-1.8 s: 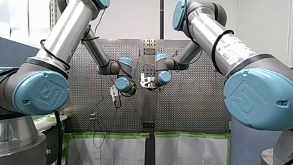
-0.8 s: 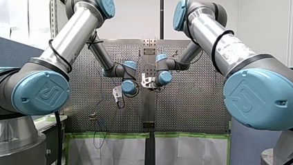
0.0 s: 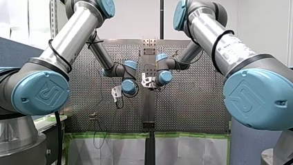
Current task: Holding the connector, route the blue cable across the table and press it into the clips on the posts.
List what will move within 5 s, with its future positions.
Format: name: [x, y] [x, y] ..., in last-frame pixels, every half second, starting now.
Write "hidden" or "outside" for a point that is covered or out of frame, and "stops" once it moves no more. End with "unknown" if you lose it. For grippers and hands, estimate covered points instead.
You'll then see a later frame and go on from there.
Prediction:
blue cable with connector: [111, 94] [112, 92] [112, 90] [114, 86] [116, 83] stops
robot's left gripper: [133, 90] [132, 81] [132, 70] [131, 57] [133, 52] [133, 54] [134, 54] [133, 52] [131, 53] stops
robot's right gripper: [150, 87] [151, 79] [155, 74] [157, 71] [159, 53] [160, 41] [159, 49] [158, 51] [159, 50] [159, 52] [161, 55]

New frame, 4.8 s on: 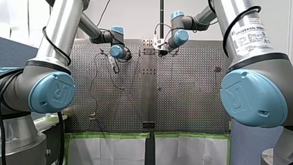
robot's left gripper: [130, 55] [129, 56] [129, 57] [127, 58] [128, 55] [128, 51] [129, 41] [134, 39] [144, 39] [153, 43] [152, 55]
robot's right gripper: [160, 53] [162, 55] [163, 55] [163, 54] [164, 50] stops

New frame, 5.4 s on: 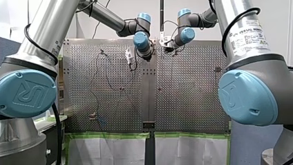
robot's left gripper: [149, 56] [149, 48] [150, 47] [151, 53] [151, 51] [150, 52] [150, 54] [151, 59] [153, 75] [152, 87] [152, 92]
robot's right gripper: [166, 50] [166, 50] [166, 50] [166, 50] [165, 50] [165, 50] [166, 58] [167, 68] [168, 73] [170, 79] [172, 88]

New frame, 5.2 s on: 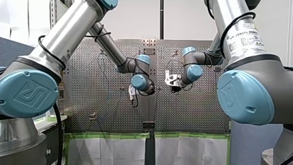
robot's left gripper: [153, 90] [155, 92] [156, 88] [154, 90] [153, 89] [150, 86] [150, 89] [152, 90] [158, 80] [169, 78] [171, 83]
robot's right gripper: [173, 89] [176, 89] [179, 90] [179, 90] [180, 89] [182, 88] [183, 87] [185, 87] stops

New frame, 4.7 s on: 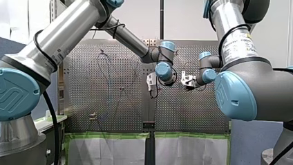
robot's left gripper: [171, 81] [172, 84] [171, 85] [173, 87] [173, 85] [174, 89] [174, 89] [171, 90] [170, 88] [170, 78] [172, 70]
robot's right gripper: [187, 87] [187, 87] [187, 87] [187, 87] [187, 87] [187, 87] [187, 87] [185, 87] [186, 83] [187, 71] [187, 64]

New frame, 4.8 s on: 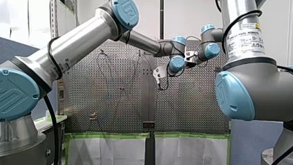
robot's left gripper: [171, 72] [173, 67] [173, 61] [172, 53] [170, 52] [168, 56] [168, 57] [169, 61] [169, 59] [173, 49] [170, 40]
robot's right gripper: [187, 65] [187, 60] [188, 54] [188, 51] [189, 50] [190, 55] stops

